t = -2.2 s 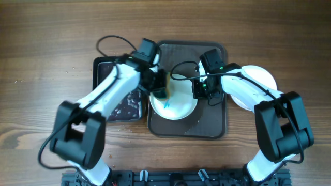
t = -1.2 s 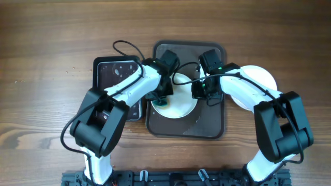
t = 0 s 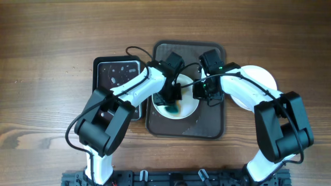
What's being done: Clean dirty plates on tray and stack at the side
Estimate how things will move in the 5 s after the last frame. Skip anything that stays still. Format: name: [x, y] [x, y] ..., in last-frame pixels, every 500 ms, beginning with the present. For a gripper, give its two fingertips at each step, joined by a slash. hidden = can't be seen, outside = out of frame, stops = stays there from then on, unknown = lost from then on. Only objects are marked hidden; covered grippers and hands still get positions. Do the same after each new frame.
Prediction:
white plate: [176, 97] [174, 92] [176, 95] [176, 94] [174, 94] [175, 95] [175, 95] [174, 95] [155, 87] [117, 75] [116, 67]
green and yellow sponge: [173, 101] [160, 91] [182, 97] [182, 105] [160, 100] [140, 92] [120, 97] [118, 102] stops
robot's left gripper: [172, 104]/[172, 104] [158, 92]/[158, 92] [186, 99]/[186, 99] [179, 108]/[179, 108] [158, 104]/[158, 104] [132, 86]/[132, 86] [114, 99]/[122, 95] [97, 93]/[116, 81] [57, 104]/[75, 80] stops
robot's right gripper: [198, 97]/[198, 97] [197, 96]/[197, 96] [199, 96]/[199, 96] [199, 96]/[199, 96] [196, 97]/[196, 97] [197, 97]/[198, 97] [198, 97]/[198, 97] [203, 98]/[203, 98] [176, 85]/[176, 85] [140, 63]/[141, 63] [135, 53]/[135, 53]

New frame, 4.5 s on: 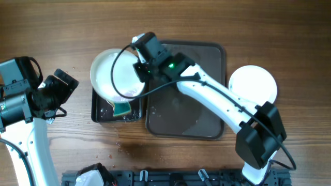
white plate: [117, 75] [116, 67] [118, 65] [120, 65] [123, 66] [123, 66] [124, 66] [124, 66] [127, 71] [209, 63] [250, 74]
robot's right gripper: [140, 63]/[141, 63] [135, 53]/[135, 53] [133, 55]/[133, 55] [136, 53]/[137, 53] [133, 56]/[133, 56] [133, 56]/[133, 55] [133, 56]/[133, 55] [133, 55]/[133, 55] [149, 58]/[149, 58] [245, 61]/[245, 61] [272, 87]/[272, 87]

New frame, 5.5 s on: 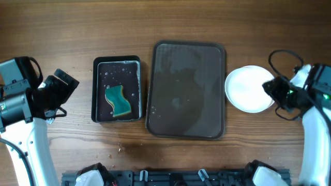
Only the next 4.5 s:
robot's left gripper: [56, 106]/[74, 81] [57, 106]/[74, 81] [57, 106]/[74, 81] [57, 106]/[74, 81] [57, 106]/[74, 81] [57, 106]/[74, 81] [57, 91]/[81, 71] [75, 97]/[100, 90] [84, 103]/[107, 96] [84, 101]/[107, 95]
robot's right gripper: [262, 84]/[269, 91] [213, 118]/[231, 113] [220, 105]/[244, 92] [219, 115]/[245, 99] [214, 108]/[239, 93] stops

